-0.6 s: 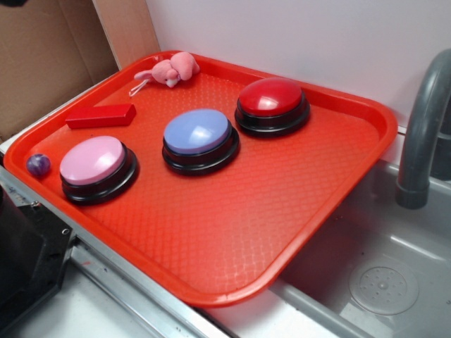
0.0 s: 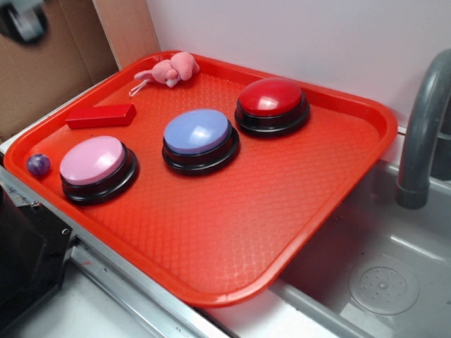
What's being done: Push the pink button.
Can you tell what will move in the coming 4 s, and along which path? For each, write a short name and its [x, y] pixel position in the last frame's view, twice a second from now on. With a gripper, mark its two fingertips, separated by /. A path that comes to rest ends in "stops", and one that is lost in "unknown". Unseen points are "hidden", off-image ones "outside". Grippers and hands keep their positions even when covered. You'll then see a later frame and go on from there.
robot's right gripper: [18, 36]/[46, 53] [81, 102]/[94, 136] [80, 128]/[91, 157] [115, 146]/[129, 174] [99, 124]/[111, 154] [70, 97]/[82, 125] [59, 77]/[71, 103] [48, 60]/[59, 82] [47, 36]/[57, 56]

